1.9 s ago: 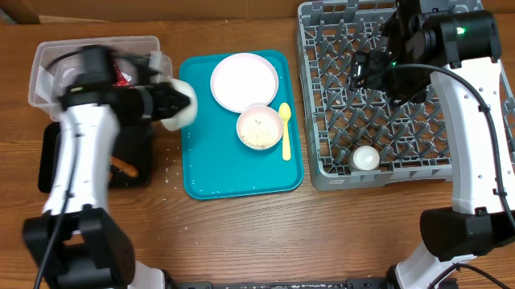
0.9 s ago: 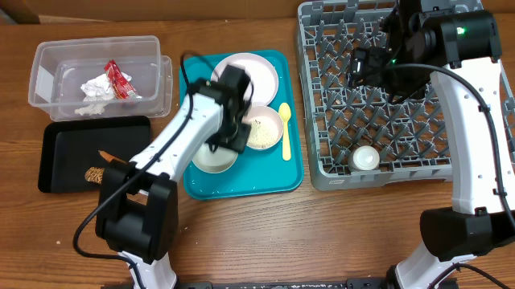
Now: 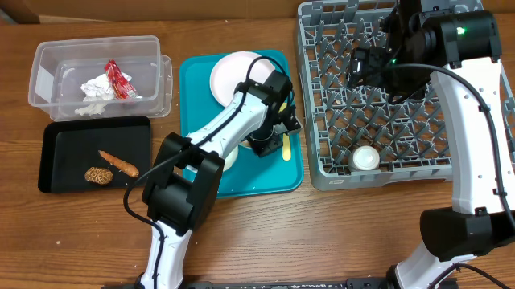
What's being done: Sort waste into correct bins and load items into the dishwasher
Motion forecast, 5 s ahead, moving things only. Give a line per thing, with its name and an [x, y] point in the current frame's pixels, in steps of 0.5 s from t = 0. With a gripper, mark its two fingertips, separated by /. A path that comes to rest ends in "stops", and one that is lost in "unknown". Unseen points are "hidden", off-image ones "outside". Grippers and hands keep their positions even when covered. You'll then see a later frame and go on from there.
white bowl: [215, 151] [210, 154] [210, 154] [207, 157] stops
small pink bowl: [258, 128] [256, 118] [250, 128] [249, 136] [250, 135] [250, 135] [216, 121] [172, 104] [134, 107] [101, 131] [77, 136]
white rice: hidden hidden [249, 132] [249, 140] [249, 139] [249, 139] [212, 127] [165, 111] [138, 102] hidden [72, 166]
robot's left gripper: [262, 147]/[264, 150] [265, 129]/[266, 130] [263, 142]/[263, 142] [262, 151]/[266, 154] [264, 148]/[268, 151] [264, 146]/[265, 146] [263, 112]/[263, 112] [173, 77]/[173, 77] [140, 105]/[140, 104] [111, 128]/[111, 128] [74, 130]/[74, 130]

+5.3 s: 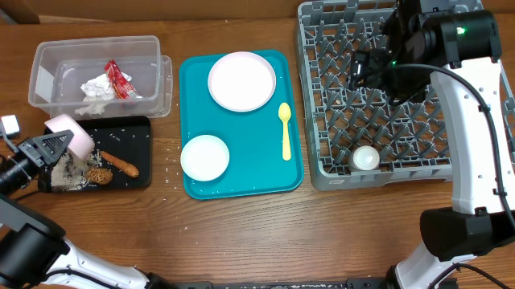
small pink bowl: [70, 136] [72, 138] [86, 116] [99, 95] [210, 100] [249, 127] [251, 136] [248, 134] [254, 120] [262, 103] [270, 86]
robot's left gripper: [70, 133]/[70, 133] [63, 139]/[63, 139] [60, 136]/[60, 136] [106, 99]/[106, 99] [243, 103]/[244, 103] [272, 149]/[272, 149] [255, 141]/[265, 146] [183, 72]/[213, 71] [182, 74]/[211, 72] [166, 74]/[197, 69] [154, 71]/[194, 63]
robot's right gripper: [347, 84]/[389, 92] [347, 83]/[389, 91] [347, 84]/[389, 91] [347, 83]/[389, 91] [347, 84]/[389, 91] [347, 83]/[389, 91] [345, 79]/[387, 87] [305, 74]/[341, 77] [260, 119]/[285, 118] [272, 134]/[276, 134] [288, 112]/[288, 112]

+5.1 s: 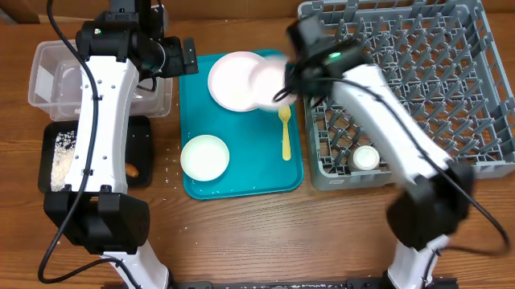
white bowl: [205, 157] [205, 157] [205, 157] [205, 157] [205, 157] [205, 157] [205, 157] [205, 157] [226, 155] [323, 40] [362, 58]
small pink bowl: [271, 83] hidden hidden [345, 15] [335, 25] [324, 40] [321, 44] [321, 44] [321, 44] hidden [321, 44]
robot's right gripper: [303, 81]/[303, 81] outside [368, 15]/[369, 15] [364, 25]/[364, 25] [342, 38]/[347, 36] [316, 47]/[339, 39] [253, 89]/[283, 86] [221, 161]/[241, 160] [250, 157]/[251, 157] [369, 47]/[369, 47] [379, 65]/[379, 65]

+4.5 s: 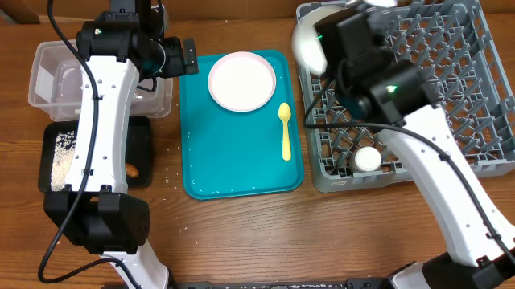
white bowl: [323, 40] [362, 58] [353, 67] [341, 81] [333, 98] [328, 108] stops
pink plate: [241, 81] [241, 81] [241, 81] [241, 81] [241, 81] [241, 81] [241, 81] [237, 109] [278, 69] [319, 22] hidden
robot's right gripper: [369, 47]/[369, 47] [379, 65]/[379, 65] [366, 74]/[366, 74] [336, 86]/[346, 82] [273, 87]/[305, 77] [241, 94]/[258, 96] [261, 101]/[274, 106] [267, 120]/[267, 120] [310, 70]/[310, 70] [417, 20]/[417, 20] [435, 31]/[435, 31]

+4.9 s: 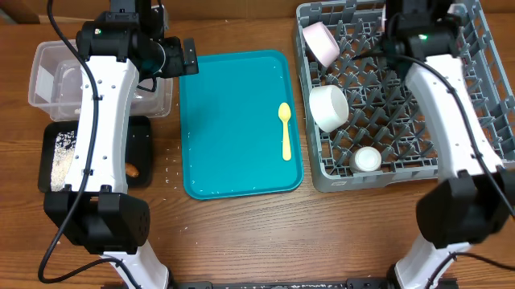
yellow plastic spoon: [286, 131] [286, 131] [286, 131] [286, 131] [286, 131] [286, 131] [280, 131] [277, 133] [276, 123] [350, 95] [385, 111]
robot's right gripper: [447, 27]/[447, 27] [412, 36]/[412, 36] [391, 46]/[410, 48] [328, 54]/[362, 53] [268, 128]/[290, 127] [269, 135]/[289, 135] [268, 134]/[288, 134] [276, 133]/[278, 133] [274, 125]/[275, 125] [362, 72]/[363, 72] [392, 112]/[392, 112]

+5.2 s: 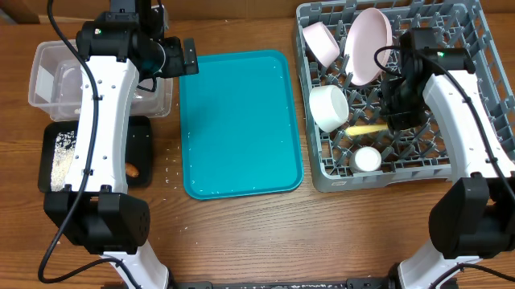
yellow plastic spoon: [377, 128] [369, 143] stops
robot's left gripper: [153, 71]/[194, 63] [153, 71]/[194, 63] [153, 71]/[194, 63] [153, 71]/[194, 63] [153, 71]/[194, 63] [153, 71]/[194, 63] [153, 71]/[194, 63] [142, 56]/[186, 49] [116, 113]/[166, 109] [129, 164]/[173, 160] [135, 172]/[177, 169]
robot's right gripper: [385, 109]/[392, 128] [394, 54]/[423, 92] [427, 91]/[478, 118] [435, 104]/[491, 118] [385, 156]/[427, 160] [381, 160]/[421, 162] stops

